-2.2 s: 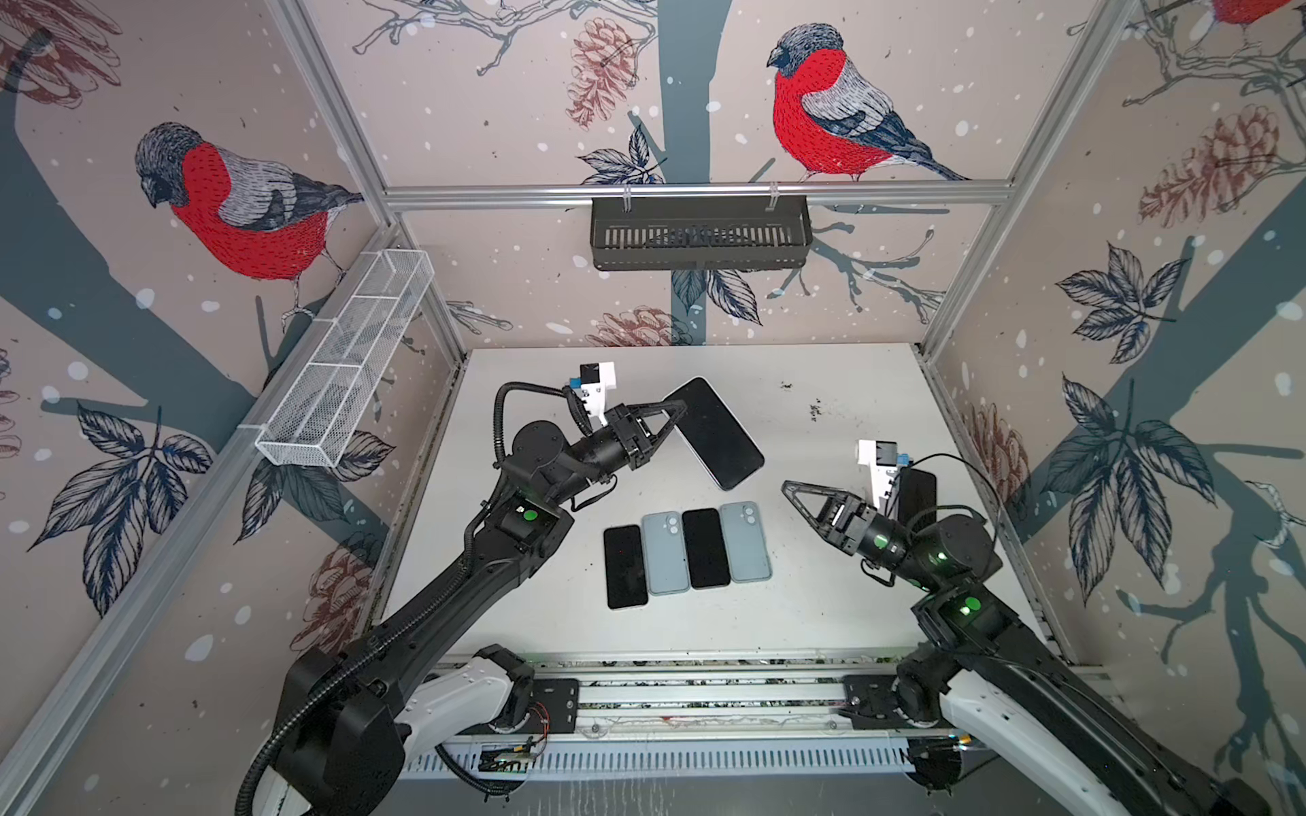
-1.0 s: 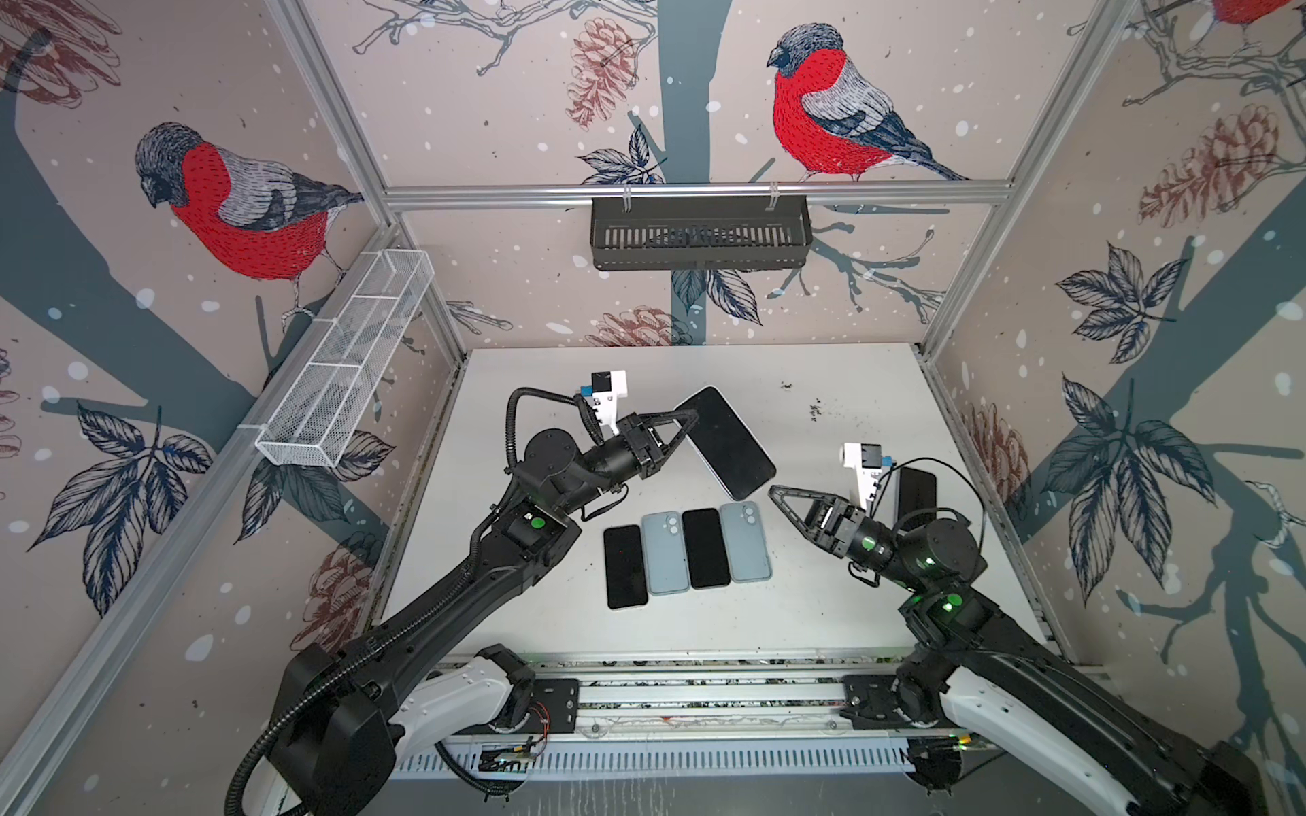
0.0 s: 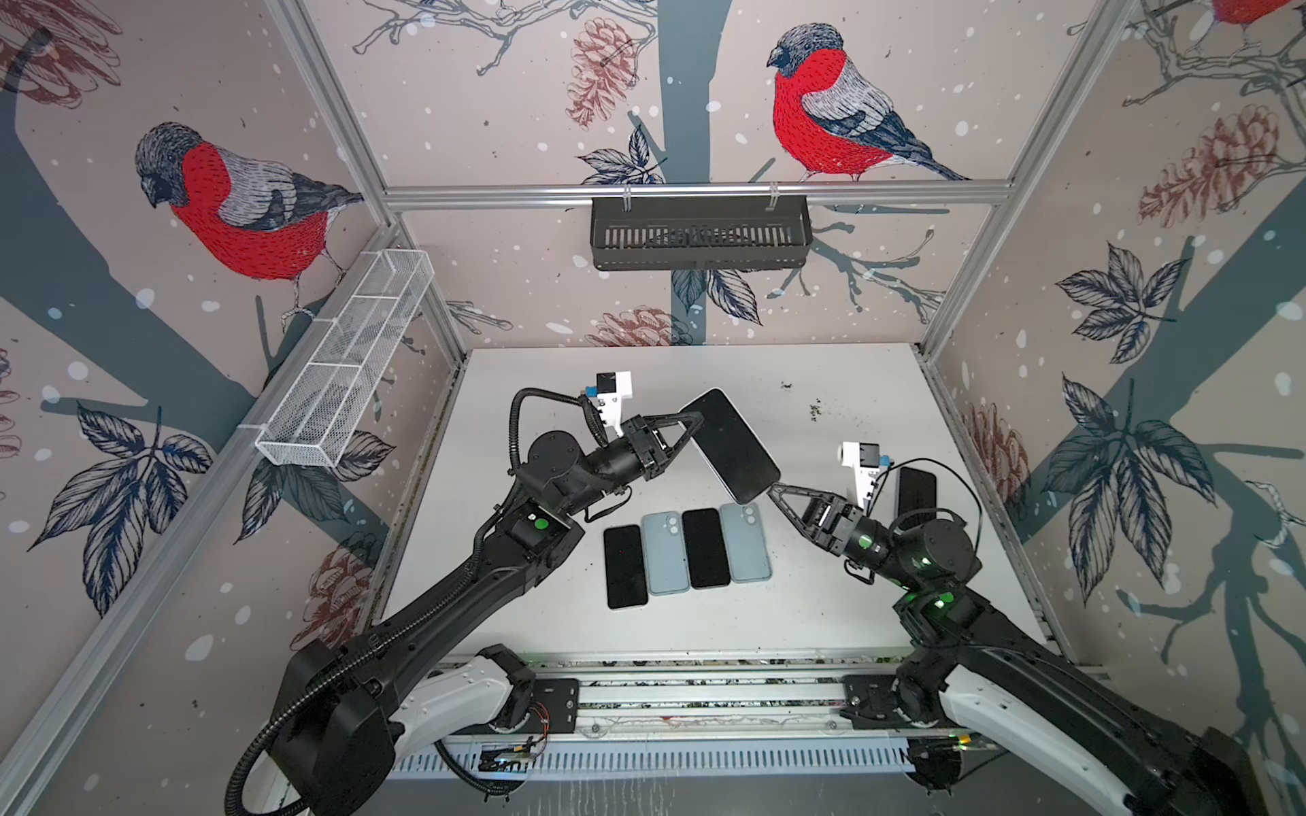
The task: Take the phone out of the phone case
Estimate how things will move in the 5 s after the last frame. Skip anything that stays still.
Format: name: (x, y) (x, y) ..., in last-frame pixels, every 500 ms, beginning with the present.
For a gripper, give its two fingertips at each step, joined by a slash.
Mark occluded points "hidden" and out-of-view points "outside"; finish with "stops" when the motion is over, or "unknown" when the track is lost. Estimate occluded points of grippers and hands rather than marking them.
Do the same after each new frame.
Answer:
black phone: (731, 447) (732, 445) (739, 446) (747, 448) (750, 460) (753, 469) (761, 478) (777, 475) hidden hidden hidden
light blue phone case: (731, 447) (732, 445) (739, 446) (747, 448) (750, 460) (753, 469) (761, 478) (777, 475) hidden hidden hidden
left gripper: (702, 416)/(696, 426) (704, 414)/(698, 425) (710, 416)/(704, 426) (718, 418)/(712, 428) (722, 429)/(715, 439) (728, 432)/(722, 443) (742, 439)/(735, 454) (774, 457)/(767, 476) (811, 487)/(806, 503) (818, 491)/(814, 508) (806, 496)/(802, 512)
right gripper: (771, 483)/(767, 492) (771, 483)/(767, 492) (779, 481)/(773, 492) (789, 478)/(781, 492) (794, 472)/(790, 493) (793, 477)/(792, 498) (798, 483)/(800, 502) (814, 483)/(814, 500) (821, 489)/(820, 505) stops

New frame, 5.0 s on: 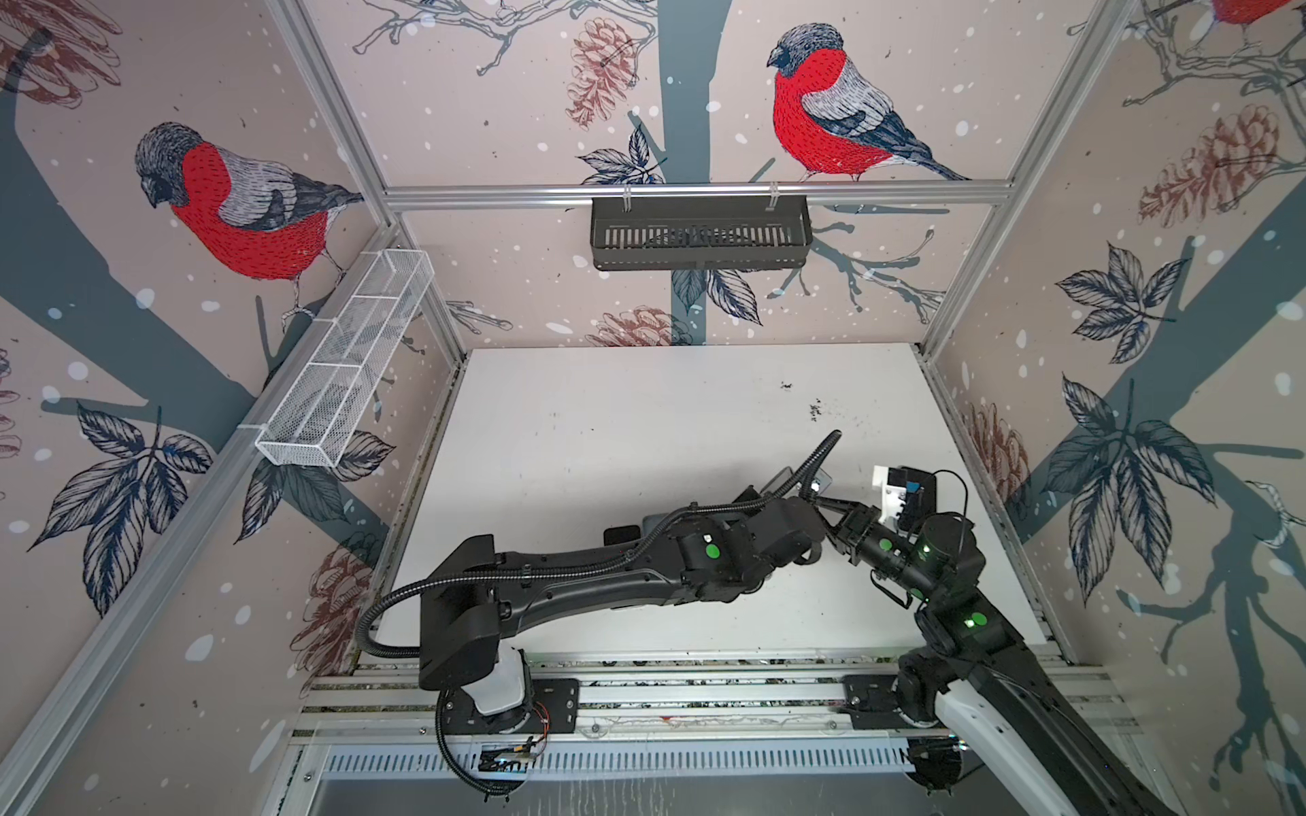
black phone: hidden (702, 530) (694, 488) (637, 487) (621, 503) (617, 498) (613, 488) (609, 478) (601, 466) (606, 475) (611, 486)
light blue phone case: hidden (777, 506) (779, 502) (724, 483) (675, 470) (664, 475) (660, 474) (657, 472) stops
left gripper: (806, 496)/(802, 512) (720, 513)/(718, 533) (689, 495)/(695, 510) (629, 492)/(638, 504) (613, 505)/(623, 517) (610, 504)/(620, 516) (607, 491)/(617, 503) (603, 477)/(613, 489) (596, 457)/(607, 471) (603, 457)/(620, 466) (611, 458)/(636, 463)
right gripper: (814, 496)/(814, 512) (812, 511)/(809, 520) (808, 508)/(804, 516) (749, 481)/(745, 491) (695, 464)/(691, 474) (686, 471)/(682, 479) (687, 462)/(680, 472) (689, 453)/(679, 464) (683, 442)/(671, 456) (712, 438)/(701, 458) (744, 436)/(735, 461)

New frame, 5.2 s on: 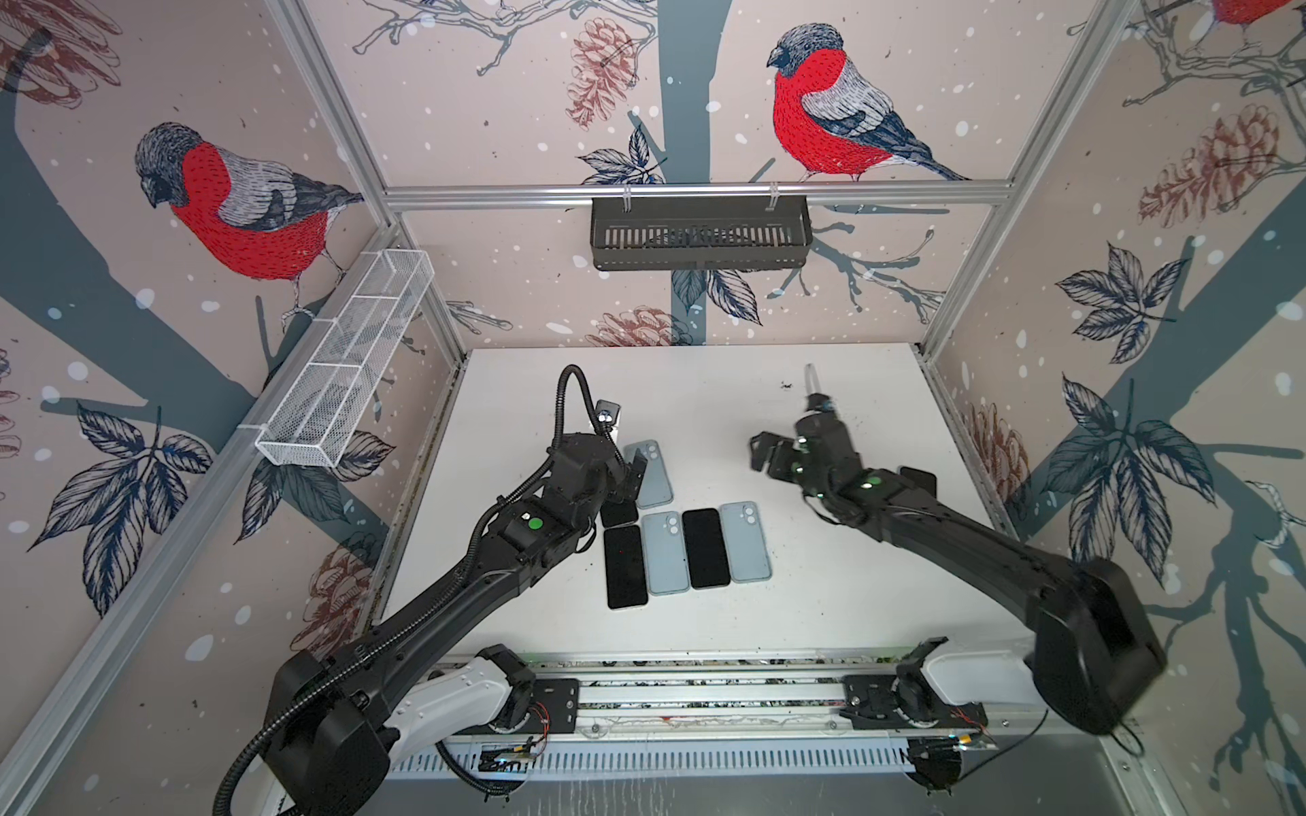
black phone with pale case: (916, 502) (916, 502) (916, 502) (916, 502) (916, 502) (919, 506) (911, 503) (895, 495) (886, 492) (837, 481) (793, 473)
left gripper: (614, 459)/(643, 461) (618, 457)/(649, 459) (620, 455)/(652, 458) (628, 457)/(660, 462) (634, 459)/(666, 465) (636, 459)/(668, 465) (635, 459)/(668, 465) (635, 459)/(667, 465) (637, 459)/(669, 465) (684, 474)/(687, 498) (725, 479)/(710, 512)
right gripper: (759, 435)/(751, 463) (906, 469)/(896, 494) (900, 471)/(886, 500) (891, 474)/(875, 503) (884, 475)/(870, 505) (891, 473)/(877, 501) (890, 469)/(875, 497) (882, 466)/(868, 496) (878, 467)/(863, 498) (828, 474)/(821, 496) (784, 480)/(785, 500)

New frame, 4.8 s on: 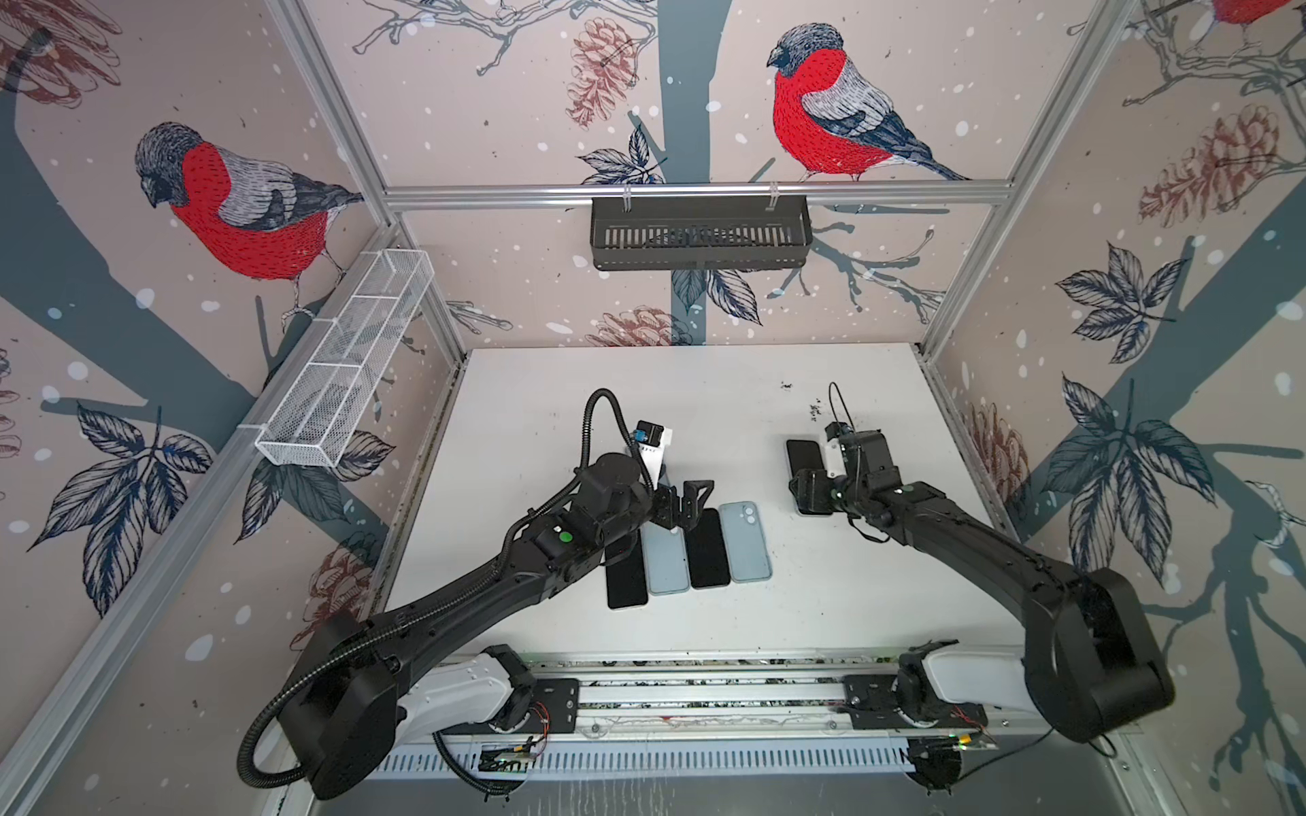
black phone with pale case: (808, 475) (771, 469) (759, 477) (756, 484) (746, 483) (733, 457) stops
left gripper: (712, 483)/(698, 518) (745, 473)/(728, 504) (743, 471)/(737, 492) (738, 468)/(733, 487) (725, 463)/(721, 479) (711, 437)/(705, 449) stops
right gripper: (798, 477)/(796, 496) (763, 483)/(769, 506) (751, 496)/(761, 516) (748, 506)/(760, 525) (760, 498)/(759, 521) (811, 470)/(780, 488) (783, 492)/(772, 507) (779, 495)/(767, 505) (773, 496)/(761, 503) stops

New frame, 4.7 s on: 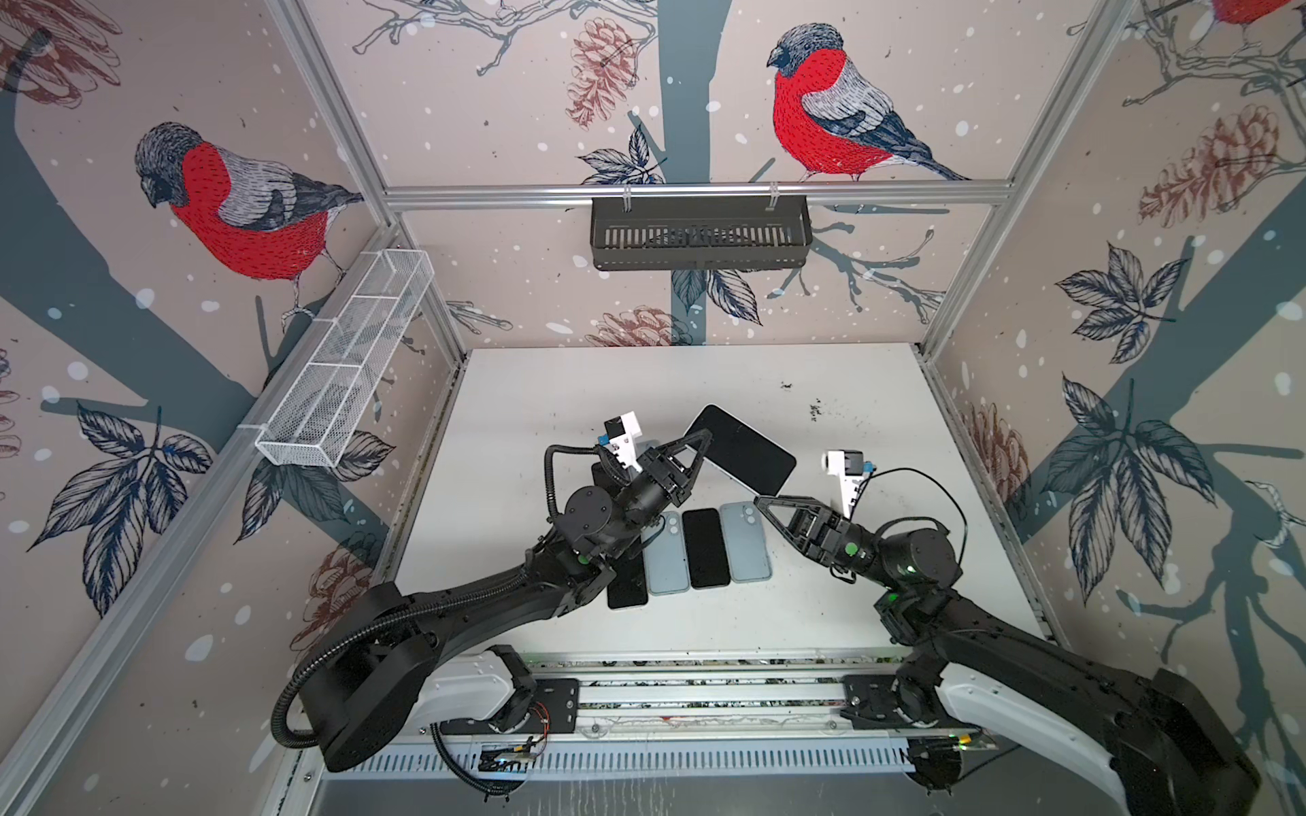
black phone with pale case: (739, 451) (737, 448) (733, 445) (715, 446) (696, 447) (688, 465) (692, 469) (693, 473) (694, 479) stops
left gripper: (708, 432)/(702, 447) (706, 429)/(700, 444) (703, 426)/(697, 441) (689, 425)/(682, 438) (673, 424)/(666, 437) (684, 431)/(676, 443) (692, 437)/(684, 447) (694, 442)/(686, 451) (696, 448)/(688, 456) stops
right gripper: (767, 496)/(755, 502) (763, 494)/(751, 500) (761, 491)/(748, 498) (783, 483)/(761, 497) (803, 475)/(772, 495) (790, 478)/(758, 503) (764, 486)/(742, 525) (740, 500)/(726, 537) (723, 509)/(712, 540) stops

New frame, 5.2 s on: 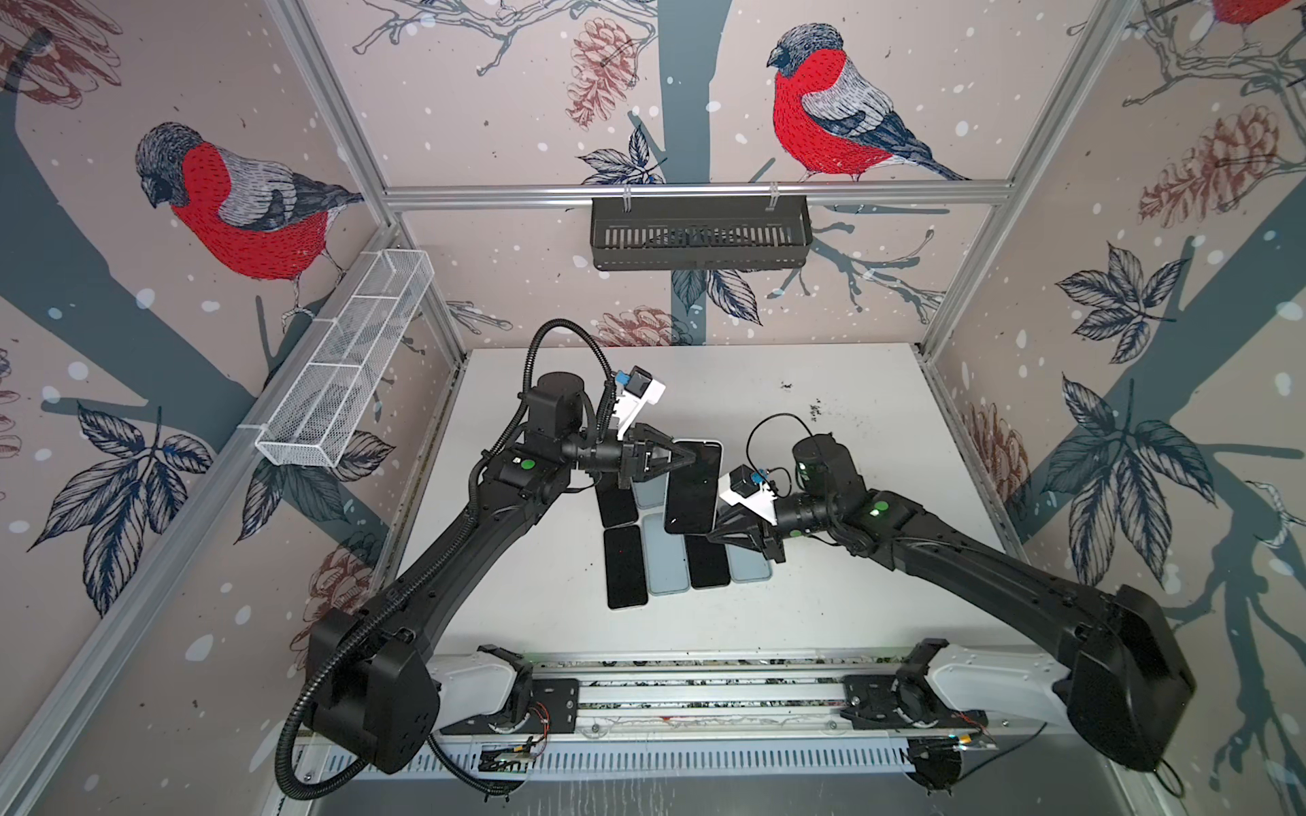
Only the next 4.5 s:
black phone with pale case: (694, 488) (694, 489) (695, 485) (696, 470) (694, 457) (700, 445) stops
left gripper: (696, 455)/(688, 463) (697, 458)/(689, 466) (700, 454)/(692, 462) (702, 437)/(694, 447) (694, 419)/(686, 431) (684, 411)/(677, 424) stops
right gripper: (718, 514)/(706, 537) (718, 516)/(706, 538) (718, 514)/(706, 534) (721, 501)/(711, 514) (744, 465)/(723, 490) (761, 468)/(746, 481) (753, 486)/(748, 496) (747, 488)/(742, 498) (742, 487)/(736, 496) (739, 486)/(731, 494)

